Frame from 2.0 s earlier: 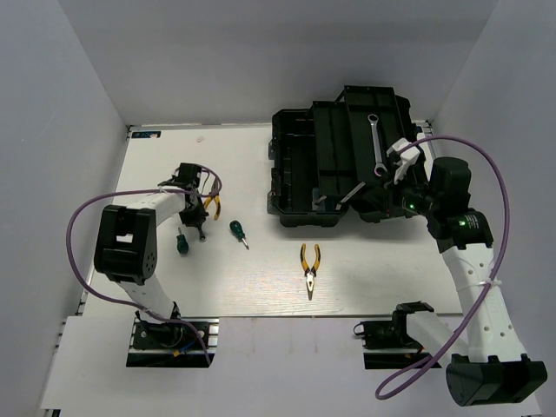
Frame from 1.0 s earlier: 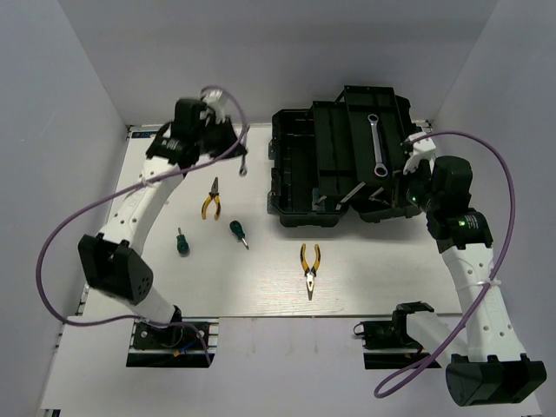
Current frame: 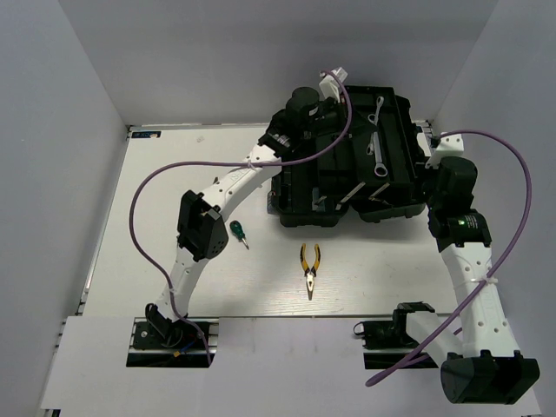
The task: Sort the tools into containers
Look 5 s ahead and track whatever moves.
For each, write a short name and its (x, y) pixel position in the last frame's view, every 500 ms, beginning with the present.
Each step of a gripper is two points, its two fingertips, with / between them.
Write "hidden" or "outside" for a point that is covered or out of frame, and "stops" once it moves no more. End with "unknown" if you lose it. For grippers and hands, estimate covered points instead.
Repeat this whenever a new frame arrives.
small silver wrench: (374, 126) (369, 137) (371, 146) (371, 146) (371, 146) (371, 146) (371, 146) (371, 146) (371, 146) (371, 146) hidden
yellow long-nose pliers: (310, 268) (310, 268) (310, 268) (310, 268) (310, 268) (305, 266) (293, 240) (283, 179) (290, 174) (300, 167) (300, 166)
smaller yellow pliers: (212, 200) (212, 200) (212, 200) hidden (212, 200) hidden hidden (212, 200) (212, 200) (213, 197) (222, 183)
robot's left gripper: (373, 126)/(375, 126) (364, 138)/(373, 137) (361, 131)/(362, 131) (236, 194)/(257, 193) (197, 229)/(222, 222) (194, 233)/(220, 226) (197, 218)/(221, 209) (196, 199)/(217, 195) (195, 207)/(212, 206) (194, 210)/(208, 210) (206, 205)/(206, 205)
robot's right gripper: (420, 178)/(420, 178) (416, 179)/(417, 179) (384, 184)/(384, 184) (316, 239)/(319, 236) (301, 268)/(309, 256) (299, 260)/(300, 259) (270, 244)/(271, 242) (273, 164)/(274, 162) (273, 158)/(282, 150) (279, 166)/(293, 156) (293, 178)/(308, 165)

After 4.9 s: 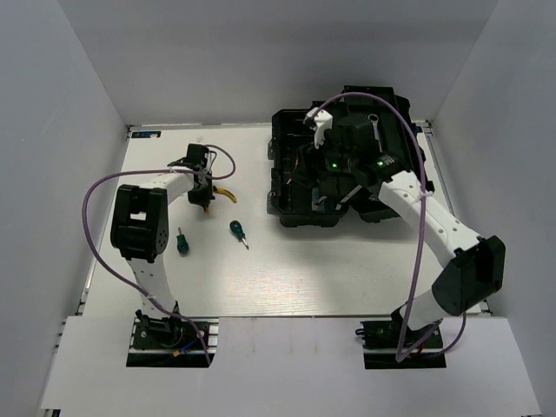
smaller yellow pliers: (215, 193) (245, 149) (302, 145) (305, 169) hidden (303, 180) stops
stubby green screwdriver: (239, 233) (239, 233) (239, 233) (239, 233) (239, 233) (239, 233) (239, 232) (247, 216) (266, 170) (306, 139) (327, 148)
robot's left gripper: (205, 204)/(205, 204) (238, 159)/(239, 159) (294, 153)/(295, 153) (290, 156)/(303, 157) (280, 164)/(280, 164) (178, 232)/(203, 218) (166, 247)/(191, 229) (171, 250)/(196, 235) (169, 242)/(193, 227) (166, 242)/(192, 232) (170, 240)/(196, 231)
robot's right gripper: (291, 175)/(305, 163) (311, 195)/(313, 193) (324, 185)/(329, 181) (328, 185)/(334, 180) (309, 200)/(313, 195) (243, 235)/(252, 220) (234, 234)/(246, 220) (240, 229)/(241, 228) (252, 176)/(258, 171) (313, 140)/(321, 135) (323, 152)/(330, 149)

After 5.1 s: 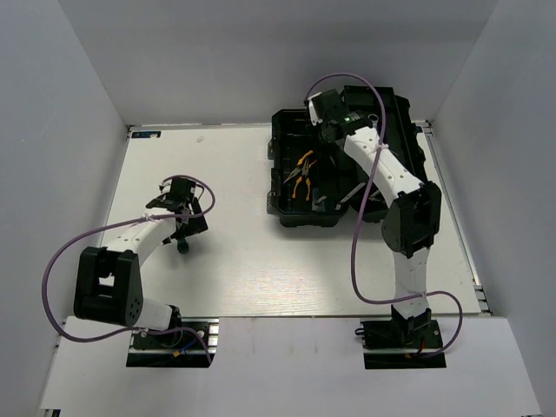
stubby green screwdriver: (182, 242) (182, 242) (187, 241) (234, 185) (299, 128) (317, 128) (324, 127) (326, 129) stops
robot's left gripper: (170, 240)/(196, 231) (170, 244)/(193, 237) (181, 246)/(192, 242) (226, 196)/(235, 194) (302, 129)/(309, 130) (319, 133)/(325, 132) (323, 124)/(330, 123) (324, 130)/(334, 128) (323, 128)/(333, 126) (271, 133)/(290, 133) (242, 186)/(265, 185)
robot's right gripper: (324, 152)/(331, 149) (320, 158)/(336, 151) (332, 148)/(351, 141) (350, 163)/(350, 163) (371, 167)/(371, 167) (381, 170)/(381, 170) (379, 172)/(379, 172) (380, 172)/(380, 172) (383, 173)/(383, 173) (422, 161)/(428, 162) (426, 165)/(450, 168)

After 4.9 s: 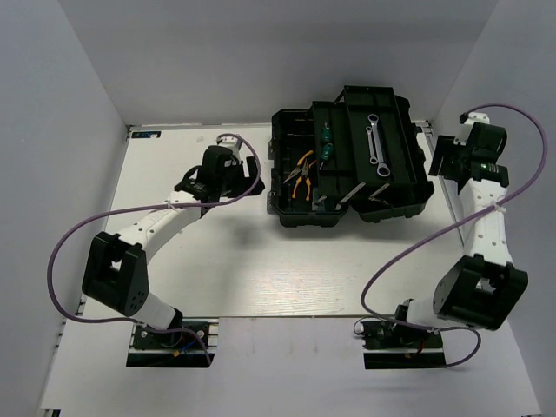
small silver wrench: (371, 146) (371, 146) (371, 146) (371, 146) (370, 147) (356, 147) (337, 146) (322, 152) (314, 155) hidden hidden
stubby green screwdriver: (326, 155) (326, 155) (326, 155) (326, 155) (325, 156) (316, 156) (306, 156) (295, 163) (288, 168) hidden hidden
stubby green screwdriver: (327, 131) (327, 131) (327, 131) (327, 131) (326, 133) (319, 133) (309, 133) hidden hidden hidden hidden
black cantilever toolbox: (349, 160) (349, 160) (349, 160) (349, 160) (348, 160) (344, 158) (339, 155) (326, 159) (318, 164) (316, 170) (312, 173)
large silver wrench: (378, 146) (378, 146) (378, 146) (378, 146) (377, 148) (363, 148) (344, 147) (328, 153) (320, 156) hidden hidden
robot's left gripper: (241, 186)/(264, 185) (253, 186)/(274, 185) (263, 182)/(282, 182) (268, 181)/(287, 181) (269, 181)/(288, 181) (271, 185)/(289, 185) (271, 185)/(289, 186) (270, 187)/(288, 187) (271, 187)/(289, 187) (270, 187)/(287, 187) (259, 182)/(279, 181)
robot's right gripper: (434, 166)/(457, 169) (418, 158)/(440, 160) (413, 149)/(427, 151) (411, 156)/(418, 157) (410, 155)/(417, 156) (401, 138)/(405, 138) (383, 127)/(388, 125) (347, 118)/(351, 116) (307, 133)/(310, 131) (280, 168)/(283, 164) (303, 149)/(307, 144)

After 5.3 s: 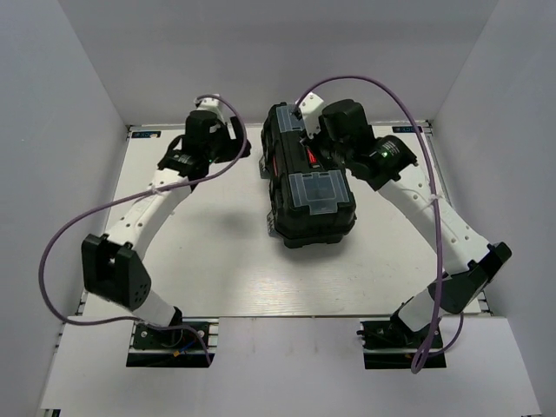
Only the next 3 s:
robot's left gripper: (225, 149)/(250, 145) (218, 191)/(241, 188) (212, 195)/(236, 194) (209, 198)/(234, 199) (210, 200)/(235, 202) stops
robot's right gripper: (315, 152)/(320, 147) (326, 179)/(326, 179) (317, 182)/(317, 182) (374, 155)/(374, 155) (354, 197)/(354, 197) (372, 196)/(376, 194) (369, 223)/(396, 214)

